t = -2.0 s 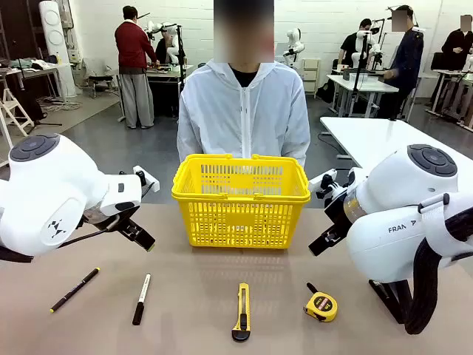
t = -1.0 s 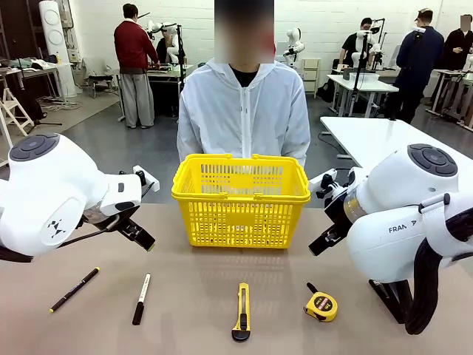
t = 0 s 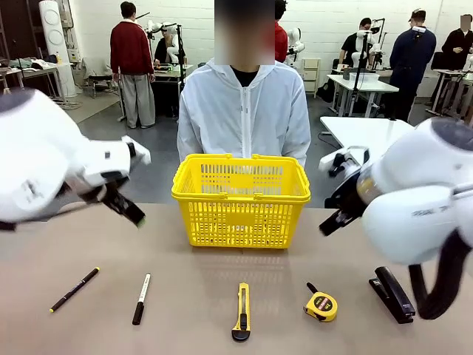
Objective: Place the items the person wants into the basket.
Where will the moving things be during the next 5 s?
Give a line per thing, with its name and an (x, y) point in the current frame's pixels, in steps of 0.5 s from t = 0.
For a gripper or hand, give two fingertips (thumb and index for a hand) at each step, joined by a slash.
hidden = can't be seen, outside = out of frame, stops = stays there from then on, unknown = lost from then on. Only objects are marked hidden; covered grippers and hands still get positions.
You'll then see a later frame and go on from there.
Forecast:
hand on the right: outside outside outside outside outside outside (319, 166)/(327, 177) (360, 210)/(372, 221) (365, 221)/(382, 239) (362, 221)/(380, 241) (362, 220)/(379, 239)
robot's left gripper: (141, 224)/(117, 207) (122, 142)/(95, 125) (121, 137)/(93, 118) (82, 122)/(67, 116) outside outside stops
robot's right gripper: (350, 215)/(324, 231) (404, 142)/(370, 164) (407, 132)/(371, 154) (447, 124)/(426, 133) outside outside outside outside outside outside (446, 203)/(414, 203)

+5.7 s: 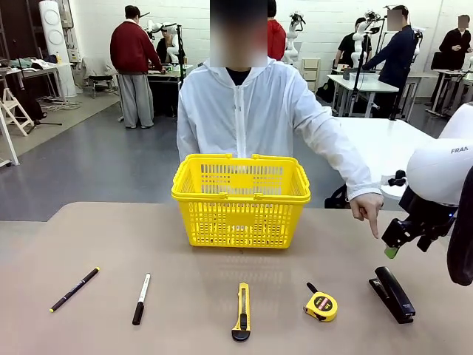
black stapler: (392, 295) (392, 295) (392, 295) (392, 295) (392, 295) (395, 295) (401, 283) (413, 228) (416, 190) (409, 172) (354, 160)
hand on the right: (361, 219)/(377, 237) (360, 220)/(376, 239) (359, 222)/(375, 241) (357, 223)/(372, 242) (343, 215)/(352, 224) outside outside outside outside outside outside
robot's right gripper: (421, 250)/(390, 256) (413, 251)/(383, 256) (414, 254)/(384, 260) (406, 277)/(377, 284) (396, 284)/(379, 289) (393, 287)/(381, 290) (393, 285)/(385, 287) (410, 214)/(398, 217) (413, 162)/(399, 165) (412, 163)/(398, 166) (343, 151)/(333, 155)

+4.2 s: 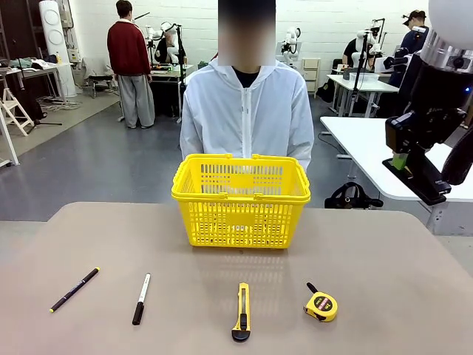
black stapler: (417, 175) (403, 170) (307, 150) (261, 154) (252, 177) (251, 193) (252, 221) (253, 232) stops
robot's right gripper: (412, 164)/(399, 166) (409, 162)/(395, 165) (293, 143)/(287, 147) (249, 149)/(247, 154) (243, 177)/(243, 182) (242, 190)/(242, 195) (244, 187)/(244, 201) (245, 187)/(246, 199) (247, 172)/(244, 187) (334, 93)/(309, 101) outside/(441, 125)

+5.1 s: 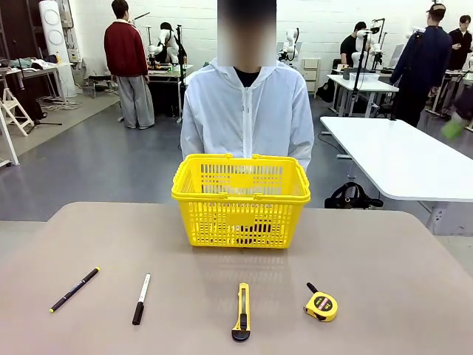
hand on the left: outside outside outside outside (167, 169)/(161, 174) (161, 190)/(155, 203) (154, 215)/(147, 240) (155, 217)/(148, 242) (152, 216)/(146, 240) (152, 212)/(145, 236) (157, 209)/(149, 233)
robot's left gripper: outside outside outside outside outside outside outside outside (58, 164)/(36, 160) (104, 233)/(67, 220) (135, 260)/(95, 253)
robot's right gripper: outside/(448, 138) outside/(462, 144) stops

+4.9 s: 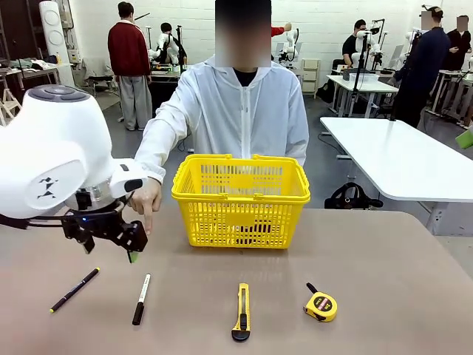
white marker with black cap: (142, 300) (142, 300) (142, 300) (142, 300) (142, 300) (142, 300) (142, 300) (142, 300) (142, 300) (124, 262) (134, 201)
hand on the left: (156, 209)/(149, 234) (159, 209)/(152, 232) (157, 208)/(149, 231) (157, 209)/(149, 233) (155, 201)/(149, 219) outside outside outside outside outside outside
robot's left gripper: (130, 258)/(90, 249) (145, 258)/(106, 256) (146, 258)/(106, 255) (146, 272)/(106, 268) (153, 300)/(113, 298) (157, 316)/(117, 314) (144, 318)/(132, 317) (143, 315)/(138, 315) (145, 314)/(139, 314) (129, 282)/(122, 281) (118, 216)/(110, 215)

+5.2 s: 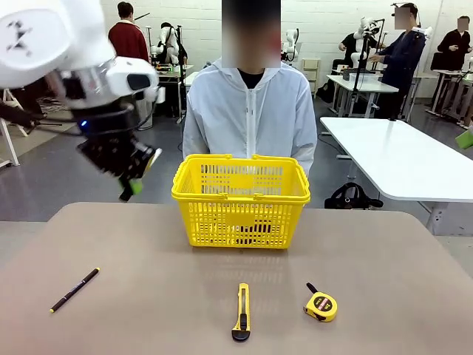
white marker with black cap: (141, 175) (193, 165) (218, 167) (219, 168) (220, 170) (226, 181) (229, 196) (225, 216) (220, 230) stops
robot's left gripper: (140, 188)/(134, 186) (196, 168)/(192, 165) (208, 178)/(205, 176) (208, 177)/(205, 174) (208, 177)/(205, 174) (214, 189)/(213, 186) (218, 198)/(215, 194) (220, 199)/(214, 188) (221, 199)/(213, 184) (207, 177)/(197, 160) (140, 194)/(125, 175)

